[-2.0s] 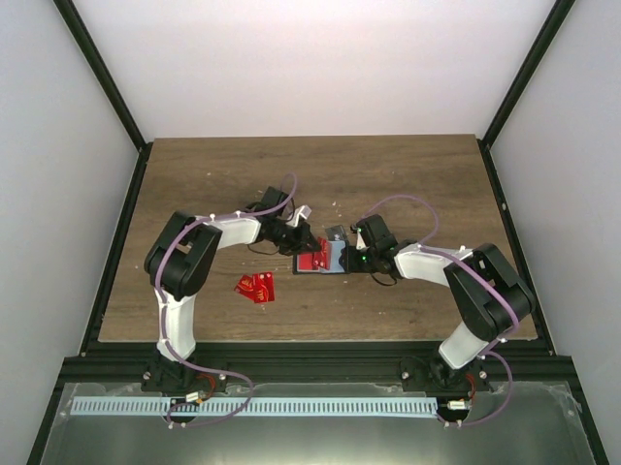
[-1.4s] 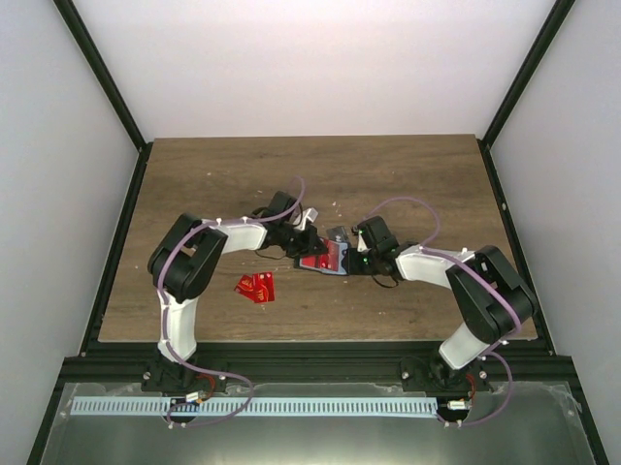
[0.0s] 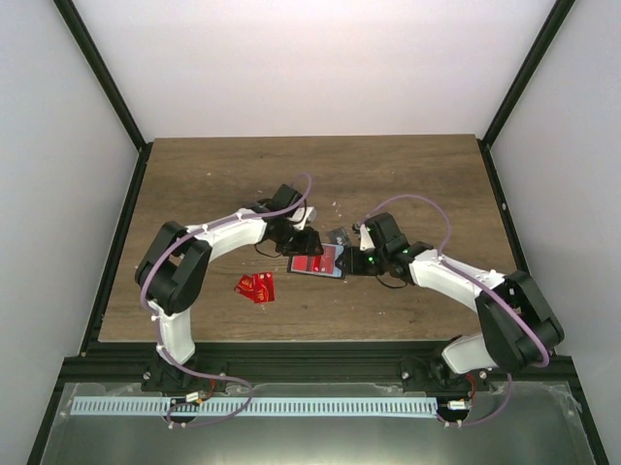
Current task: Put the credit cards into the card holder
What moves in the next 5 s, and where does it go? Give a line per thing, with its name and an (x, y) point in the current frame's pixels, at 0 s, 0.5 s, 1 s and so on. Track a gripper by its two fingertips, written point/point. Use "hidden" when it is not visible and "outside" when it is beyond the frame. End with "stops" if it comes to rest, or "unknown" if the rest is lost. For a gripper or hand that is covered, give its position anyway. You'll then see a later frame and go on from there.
black card holder with clear sleeves: (317, 260) (317, 260) (317, 260) (317, 260) (317, 260) (317, 260) (317, 260) (317, 260) (317, 260) (315, 259) (303, 256)
red credit card: (324, 259) (325, 259) (327, 259) (327, 259) (328, 259) (328, 259) (328, 259) (328, 258) (325, 257) (319, 255) (300, 252)
robot's left gripper: (308, 252)/(321, 252) (309, 251)/(309, 251) (314, 257)/(314, 257) (318, 259)/(318, 259) (315, 253)/(315, 253) (315, 257)/(315, 257) (315, 260)/(315, 260) (316, 261)/(316, 261) (316, 261)/(316, 261) (308, 262)/(308, 262) (278, 258)/(278, 258)
robot's right gripper: (336, 263)/(348, 263) (342, 265)/(349, 266) (347, 269)/(349, 270) (345, 267)/(347, 268) (332, 272)/(337, 273) (332, 273)/(339, 275) (333, 271)/(340, 273) (331, 267)/(338, 269) (322, 263)/(328, 265) (317, 260)/(323, 262) (297, 255)/(304, 257)

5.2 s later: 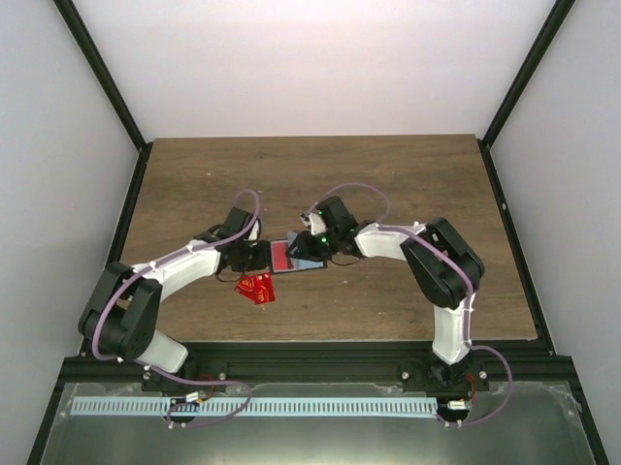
red credit card: (263, 288) (262, 291) (262, 291) (262, 291) (262, 291) (261, 293) (255, 303) (250, 312) (251, 317) (261, 327) (261, 334)
robot's left gripper: (268, 260)/(268, 260) (252, 265)/(253, 265) (254, 259)/(255, 259) (266, 253)/(267, 253) (264, 260)/(270, 259) (259, 272)/(266, 271) (272, 305)/(280, 304) (243, 291)/(262, 287) (237, 301)/(257, 297) (263, 315)/(281, 312) (274, 324)/(291, 322)
robot's right gripper: (286, 254)/(293, 255) (264, 262)/(274, 262) (277, 242)/(286, 241) (284, 255)/(291, 254) (295, 262)/(304, 262) (311, 277)/(322, 277) (307, 306)/(318, 306) (296, 318)/(307, 317) (303, 317)/(314, 316) (304, 319)/(315, 319) (296, 330)/(307, 330)

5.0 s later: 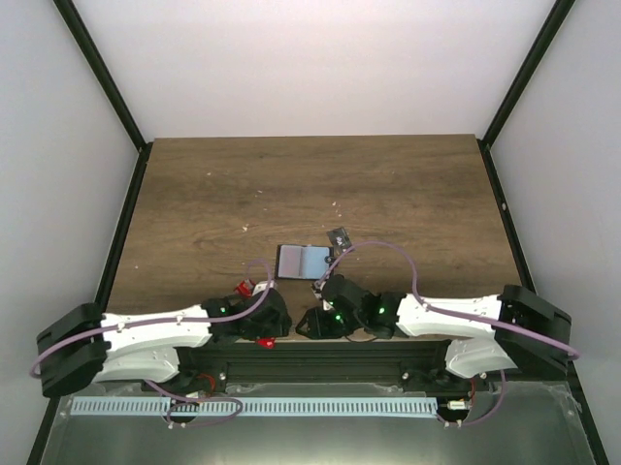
red credit card: (261, 334) (263, 334) (263, 333) (262, 335) (260, 335) (262, 330) (264, 321) (278, 285) (299, 242) (311, 232) (314, 235)
robot's left gripper: (273, 324)/(291, 322) (248, 330)/(267, 325) (245, 344)/(261, 337) (249, 343)/(261, 337) (252, 342)/(260, 338) (257, 341)/(259, 340) (264, 322)/(264, 322) (272, 272)/(272, 272) (296, 235)/(296, 235) (307, 233)/(307, 233) (306, 232)/(310, 234)
robot's right gripper: (296, 330)/(307, 330) (273, 319)/(284, 318) (267, 321)/(273, 319) (268, 330)/(272, 329) (268, 334)/(271, 334) (269, 333)/(272, 333) (270, 329)/(273, 329) (296, 270)/(306, 269) (321, 256)/(325, 254) (320, 241)/(321, 239) (321, 239)/(321, 239)

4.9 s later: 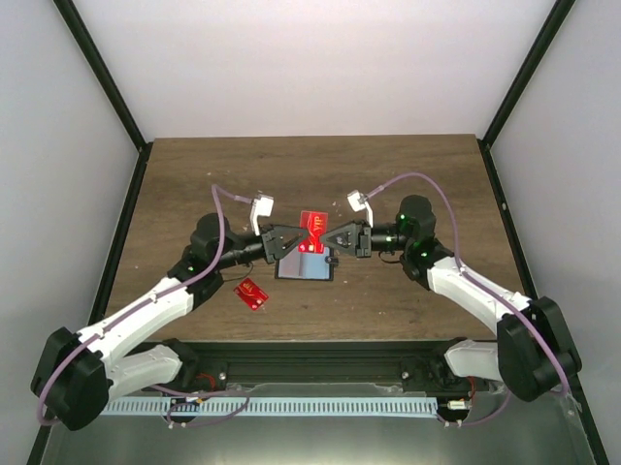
red credit card: (312, 232) (321, 259) (317, 262) (313, 262) (309, 262) (306, 260) (296, 261) (294, 261) (292, 261) stops
robot's left gripper: (308, 232)/(309, 232) (269, 237)/(283, 235) (263, 245)/(275, 243) (268, 252)/(277, 251) (272, 255)/(279, 254) (274, 255)/(280, 254) (274, 256)/(280, 255) stops
robot's right gripper: (321, 238)/(321, 238) (326, 263)/(327, 263) (322, 265)/(322, 265) (317, 265)/(318, 265) (314, 264)/(314, 264) (310, 263)/(310, 263) (302, 265)/(302, 265) (298, 267)/(298, 267) (300, 263)/(300, 263) (295, 265)/(295, 265) (292, 265)/(292, 265)

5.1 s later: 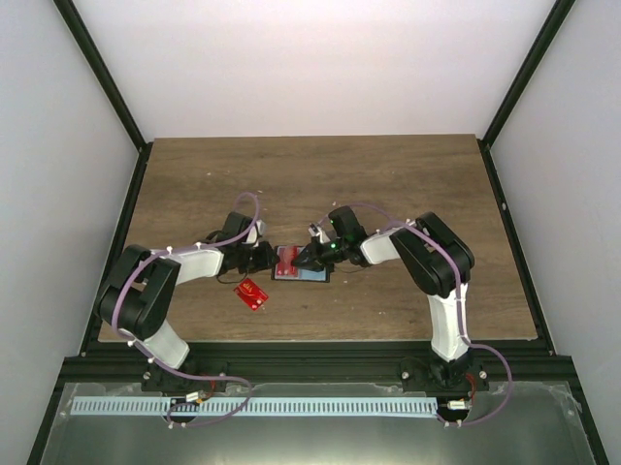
red credit card: (251, 294) (251, 294) (251, 294) (251, 294) (251, 294) (251, 294) (264, 309) (277, 313) (281, 321) (287, 327) (292, 331)
robot's left gripper: (274, 261)/(279, 260) (273, 261)/(279, 260) (273, 260)/(279, 259) (261, 265)/(269, 264) (244, 268)/(257, 265) (241, 278)/(255, 275) (254, 295)/(268, 293) (262, 308)/(276, 306) (272, 305)/(287, 304) (285, 311)/(300, 311) (284, 313)/(299, 313)
robot's right gripper: (292, 265)/(292, 265) (292, 266)/(294, 267) (291, 257)/(301, 262) (290, 249)/(311, 255) (286, 253)/(310, 252) (292, 281)/(316, 278) (303, 293)/(327, 291) (308, 308)/(330, 309) (317, 316)/(338, 319) (309, 338)/(327, 343) (303, 344)/(316, 351)

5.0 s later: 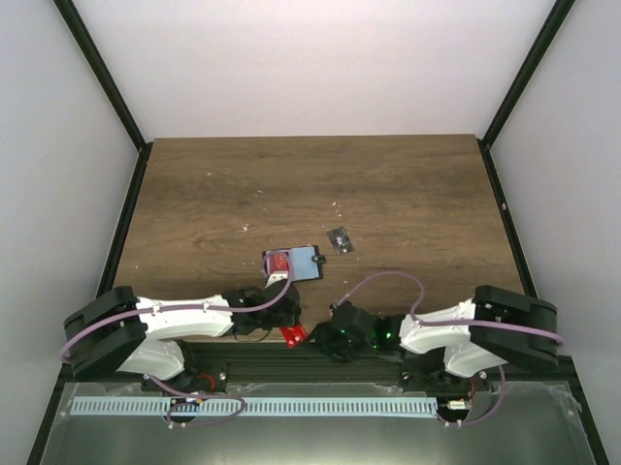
red credit card: (292, 331) (291, 332) (290, 331) (291, 321) (303, 277) (329, 217) (317, 203) (316, 202) (305, 209) (275, 240) (280, 246)
robot's left gripper: (285, 312)/(299, 312) (279, 317)/(294, 317) (279, 318)/(293, 318) (279, 318)/(292, 319) (275, 275)/(289, 273) (289, 222)/(300, 220) (308, 209)/(313, 209) (312, 207)/(312, 207) (302, 214)/(302, 214) (271, 246)/(271, 246) (278, 249)/(278, 249)
robot's right gripper: (302, 344)/(316, 351) (293, 337)/(303, 344) (293, 339)/(298, 342) (292, 331)/(292, 331) (308, 286)/(308, 286) (334, 227)/(334, 227) (324, 218)/(324, 218) (324, 217)/(324, 217) (324, 229)/(327, 234) (326, 258)/(336, 262) (325, 270)/(335, 273)

